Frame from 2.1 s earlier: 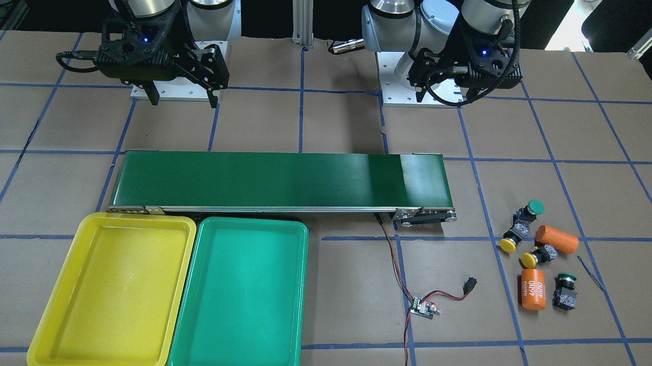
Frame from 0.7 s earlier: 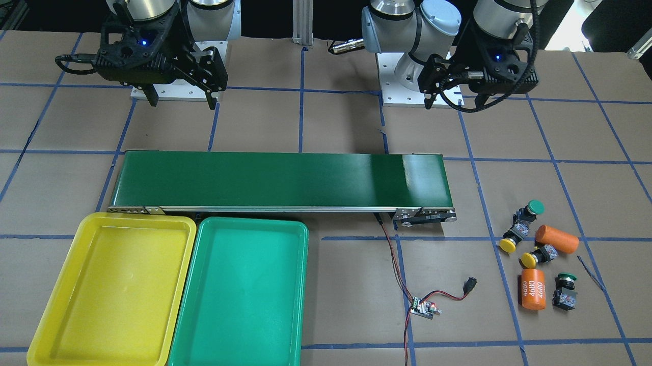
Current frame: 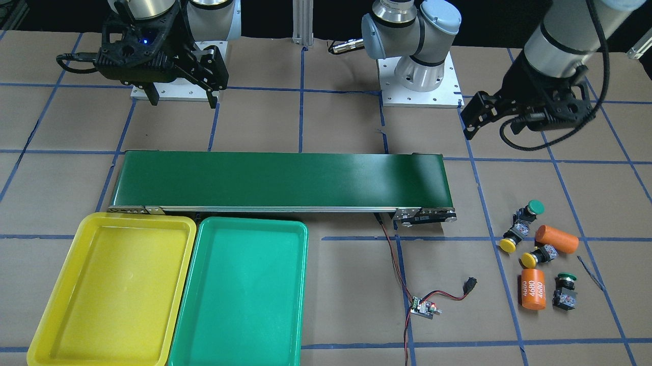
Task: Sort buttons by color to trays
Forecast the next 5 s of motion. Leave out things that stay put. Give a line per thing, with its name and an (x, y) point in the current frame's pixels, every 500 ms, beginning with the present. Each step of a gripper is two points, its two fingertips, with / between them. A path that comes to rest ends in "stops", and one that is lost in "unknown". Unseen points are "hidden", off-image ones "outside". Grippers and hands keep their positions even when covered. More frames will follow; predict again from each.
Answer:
orange cylinder with white print: (533, 289) (533, 289) (533, 289) (533, 289) (533, 289) (532, 290) (526, 284) (495, 251) (464, 217) (441, 194) (427, 183)
robot's left gripper: (510, 133)/(468, 137) (537, 185)/(496, 188) (558, 243)/(517, 243) (558, 278)/(517, 274) (551, 293)/(512, 286) (549, 294)/(512, 287) (540, 294)/(520, 290) (528, 271)/(506, 265) (473, 221)/(452, 211) (449, 198)/(432, 186) (434, 187)/(420, 174)

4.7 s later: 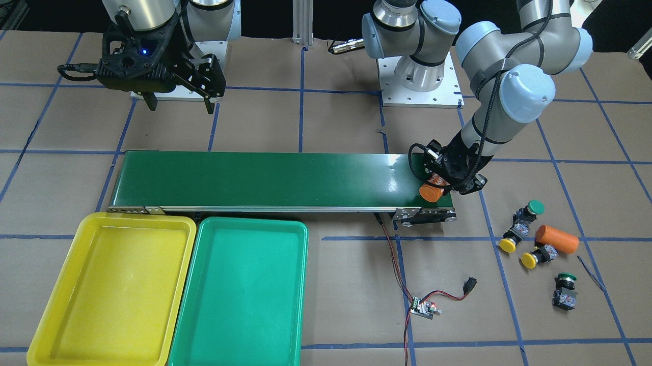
orange cylinder with white print: (434, 187) (423, 180) (418, 180) (408, 176) (398, 172) (389, 171) (383, 171) (376, 171) (369, 171) (363, 172) (357, 173)
robot's left gripper: (442, 192)/(427, 179) (430, 186)/(416, 172) (429, 186)/(412, 167) (450, 189)/(420, 163) (536, 195)/(494, 178) (586, 213)/(545, 203) (582, 236)/(543, 226) (578, 250)/(541, 239) (581, 249)/(544, 237) (579, 249)/(543, 236) (576, 249)/(540, 236)

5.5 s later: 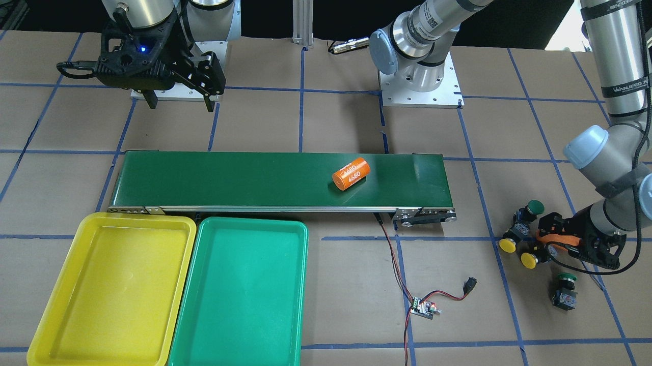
orange cylinder with white print: (350, 174) (344, 174) (338, 174) (331, 175) (324, 175) (317, 175) (309, 175) (302, 175) (294, 175) (286, 175) (278, 175)
plain orange cylinder: (559, 240) (542, 230) (493, 209) (443, 188) (426, 177) (417, 176) (409, 175) (401, 175) (393, 175) (385, 175) (378, 175)
robot's left gripper: (574, 245)/(540, 234) (589, 242)/(553, 230) (549, 220)/(512, 215) (459, 189)/(425, 187) (442, 178)/(410, 175) (440, 172)/(406, 169) (482, 172)/(444, 171) (551, 189)/(515, 183) (550, 210)/(516, 200) (546, 216)/(514, 207) (535, 216)/(522, 212)

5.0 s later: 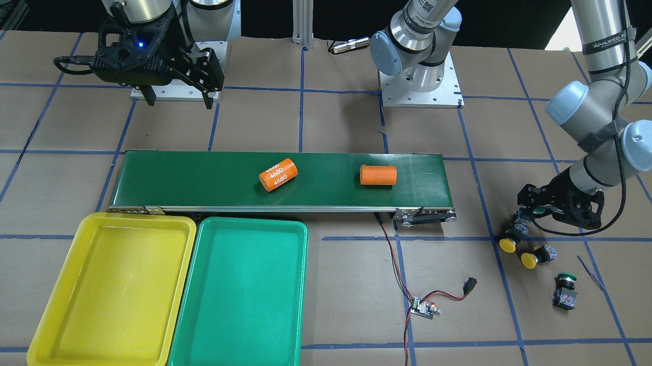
orange cylinder with white print: (278, 175) (270, 175) (262, 175) (253, 175) (245, 175) (237, 175) (230, 175) (222, 175) (214, 175) (206, 175) (198, 175)
plain orange cylinder: (378, 175) (370, 175) (361, 175) (354, 175) (346, 175) (339, 175) (331, 175) (323, 175) (316, 175) (308, 175) (300, 175)
green push button: (528, 212) (499, 200) (470, 188) (442, 183) (428, 182) (421, 181) (414, 180) (407, 178) (399, 178) (392, 177) (385, 177)
robot's left gripper: (535, 216)/(521, 212) (536, 211)/(521, 208) (490, 194)/(475, 192) (448, 182)/(434, 182) (436, 178)/(420, 177) (453, 178)/(416, 176) (513, 197)/(472, 196) (577, 250)/(535, 245) (604, 292)/(562, 281) (591, 296)/(554, 285) (576, 294)/(553, 287)

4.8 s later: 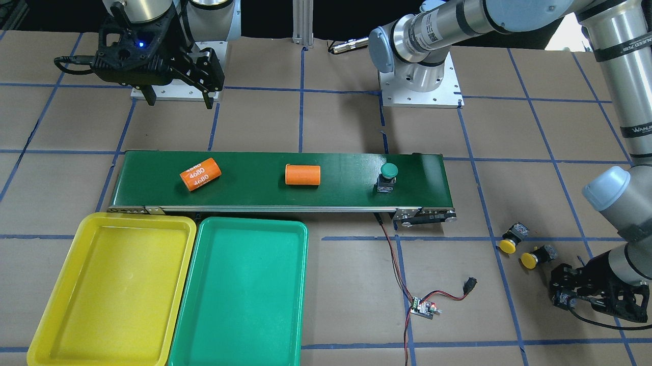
orange cylinder with white print: (201, 175) (193, 175) (185, 175) (177, 175) (169, 175) (161, 175) (153, 174) (145, 174) (137, 174) (129, 174) (109, 180)
plain orange cylinder: (303, 175) (295, 175) (288, 175) (280, 175) (272, 175) (265, 175) (257, 175) (250, 175) (242, 174) (234, 174) (226, 174)
green push button: (387, 177) (380, 177) (372, 177) (365, 177) (357, 177) (349, 177) (342, 177) (334, 177) (326, 177) (319, 177) (311, 177)
green push button: (564, 291) (541, 266) (517, 240) (480, 218) (443, 195) (422, 185) (413, 184) (406, 184) (398, 184) (391, 184) (384, 184)
robot's left gripper: (581, 295)/(549, 286) (576, 284)/(559, 280) (521, 237)/(504, 234) (458, 189)/(442, 188) (437, 180)/(422, 180) (444, 182)/(412, 181) (507, 203)/(467, 199) (579, 231)/(539, 218) (586, 261)/(550, 238) (565, 266)/(536, 241) (555, 266)/(532, 246)

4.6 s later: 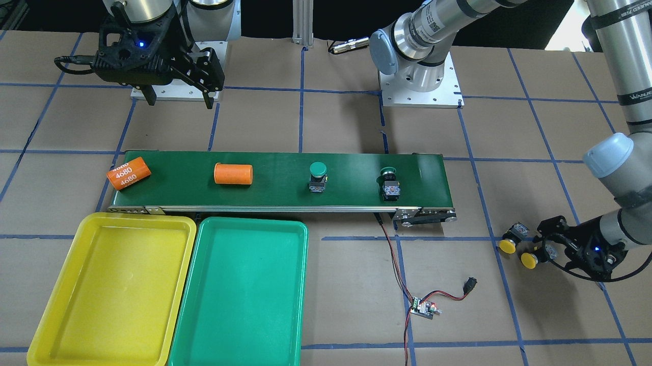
orange cylinder with white print: (128, 174) (106, 181) (83, 188) (66, 200) (57, 211) (56, 214) stops
plain orange cylinder: (233, 174) (226, 174) (218, 174) (210, 174) (202, 174) (193, 173) (185, 173) (177, 173) (169, 173) (161, 173) (152, 172)
green push button: (318, 177) (310, 177) (301, 177) (294, 177) (286, 177) (278, 176) (270, 176) (262, 176) (254, 176) (245, 176) (237, 176)
green push button: (390, 184) (383, 184) (375, 184) (368, 184) (360, 184) (352, 184) (344, 184) (337, 184) (329, 183) (321, 183) (313, 183)
yellow push button: (538, 256) (537, 253) (537, 249) (509, 228) (468, 201) (450, 191) (432, 181) (421, 178) (413, 178) (405, 178) (398, 178)
robot's left gripper: (563, 266)/(534, 241) (554, 266)/(533, 248) (556, 258)/(540, 247) (522, 223)/(504, 219) (466, 184)/(449, 186) (444, 169)/(429, 173) (448, 169)/(423, 176) (491, 184)/(457, 190) (550, 210)/(510, 203) (545, 228)/(512, 210) (530, 236)/(500, 218)
robot's right gripper: (208, 105)/(156, 102) (208, 105)/(156, 102) (208, 105)/(156, 102) (208, 105)/(156, 102) (208, 105)/(156, 102) (208, 105)/(156, 102) (208, 105)/(156, 102) (208, 105)/(156, 102) (204, 108)/(151, 104) (216, 141)/(169, 137) (232, 168)/(190, 166)

